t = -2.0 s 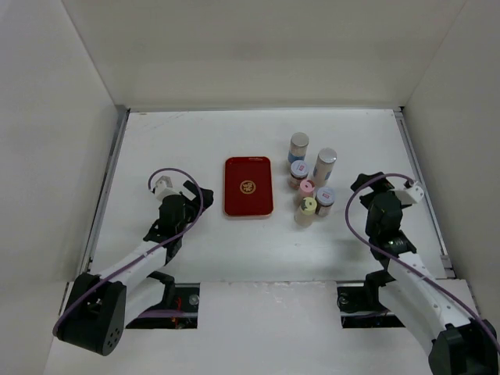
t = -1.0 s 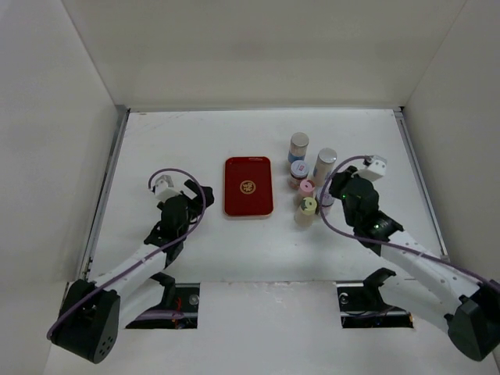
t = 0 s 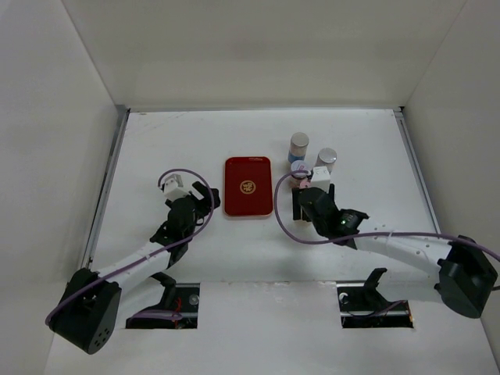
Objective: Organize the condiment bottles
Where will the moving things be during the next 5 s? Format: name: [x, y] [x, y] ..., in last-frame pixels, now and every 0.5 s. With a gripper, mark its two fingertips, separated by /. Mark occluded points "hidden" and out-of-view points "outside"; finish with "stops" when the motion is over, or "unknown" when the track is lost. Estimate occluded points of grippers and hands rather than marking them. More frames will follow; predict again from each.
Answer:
yellow-capped spice bottle: [305, 211] hidden [233, 170] [237, 161] stops
pink-capped spice bottle: [305, 193] hidden [305, 193] [305, 193] [305, 193] [305, 193] [305, 193] [303, 192] [268, 175] [261, 161] [262, 160]
robot's left gripper: [198, 199]/[216, 189] [200, 198]/[218, 189] [195, 193]/[208, 185] [193, 193]/[207, 184] [193, 195]/[208, 185] stops
robot's right gripper: [296, 204]/[317, 201] [288, 204]/[303, 201] [228, 162]/[242, 159] [233, 152]/[246, 150] [229, 157]/[248, 154] [278, 155]/[300, 155] [296, 177]/[318, 177] [300, 181]/[313, 181] [267, 163]/[281, 162] [257, 150]/[269, 149] [253, 150]/[272, 148]

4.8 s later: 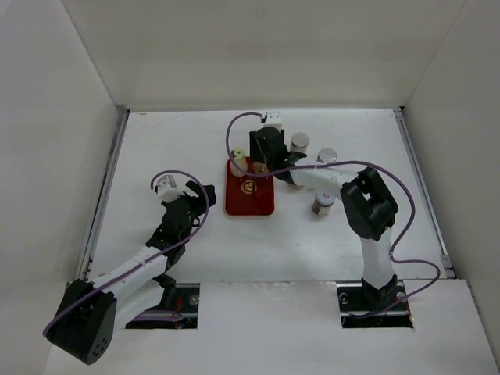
short white-lidded jar: [298, 174] [298, 174] [298, 174] hidden hidden [238, 178] stops
robot's right gripper: [254, 150]/[270, 148] [265, 145]/[286, 144] [290, 163]/[312, 164] [290, 170]/[308, 171] [247, 172]/[265, 168] [231, 174]/[248, 169] [228, 174]/[250, 168] [299, 168]/[323, 171] [316, 190]/[340, 194] [299, 192]/[318, 192] [254, 174]/[272, 172]

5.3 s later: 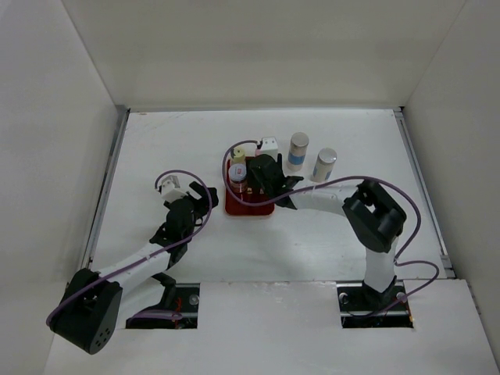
tall silver-lidded shaker: [324, 166] [324, 166] [324, 166] [324, 166] [312, 171] [259, 192] [238, 194] stops
tall shaker with blue label: [298, 151] [298, 151] [298, 151] [298, 151] [298, 151] [298, 151] [298, 151] [298, 151] [297, 151] [289, 156] [272, 179]
robot's right gripper: [252, 173]/[269, 171] [251, 164]/[273, 162] [318, 140]/[346, 147] [314, 155]/[340, 158] [314, 163]/[332, 165] [244, 184]/[262, 178] [227, 187]/[245, 181] [233, 173]/[259, 166] [290, 140]/[316, 141] [288, 144]/[305, 144] [271, 169]/[290, 166]

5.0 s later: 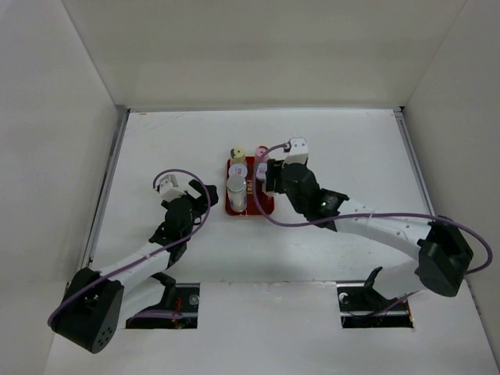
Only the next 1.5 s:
tall shaker with blue label: [272, 180] [264, 191] stops
robot's right gripper: [267, 171]/[286, 169] [252, 186]/[273, 181] [273, 163]/[301, 163] [320, 174]/[345, 183]

